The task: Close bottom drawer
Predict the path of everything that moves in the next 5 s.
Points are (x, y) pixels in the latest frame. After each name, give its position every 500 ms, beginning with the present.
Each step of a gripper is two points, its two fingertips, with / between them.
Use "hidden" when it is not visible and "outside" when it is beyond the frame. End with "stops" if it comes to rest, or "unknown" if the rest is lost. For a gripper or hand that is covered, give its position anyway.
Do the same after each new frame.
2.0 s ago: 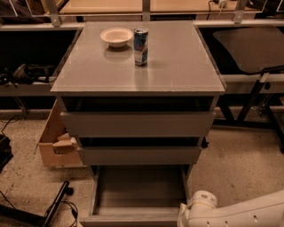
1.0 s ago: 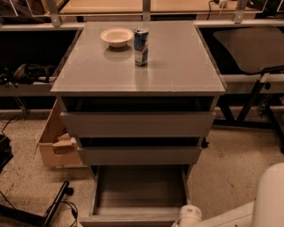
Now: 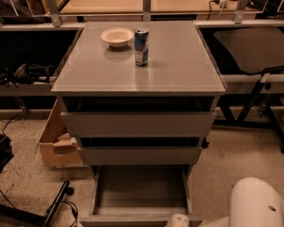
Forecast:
gray bottom drawer: (141, 196) (141, 196) (141, 194) (141, 191) (141, 188) (141, 183) (141, 178) (141, 169) (141, 166) (141, 163) (141, 162)
robot gripper with yellow fingers: outside outside (163, 225)/(159, 225) (160, 221)/(157, 220) (159, 218)/(156, 217) (160, 211)/(156, 211) (158, 202)/(155, 201) (158, 193)/(155, 193) (158, 188)/(155, 187) (158, 182)/(154, 181) (158, 180)/(154, 180)

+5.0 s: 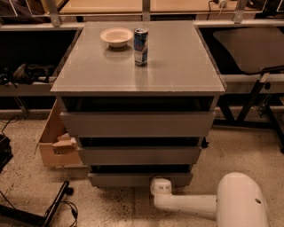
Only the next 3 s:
robot gripper with yellow fingers: (158, 180)/(154, 180) (158, 179)/(154, 178) (158, 178)/(154, 177) (158, 177)/(154, 177) (161, 183)/(157, 182) (172, 187)/(168, 186) (185, 187)/(180, 185)

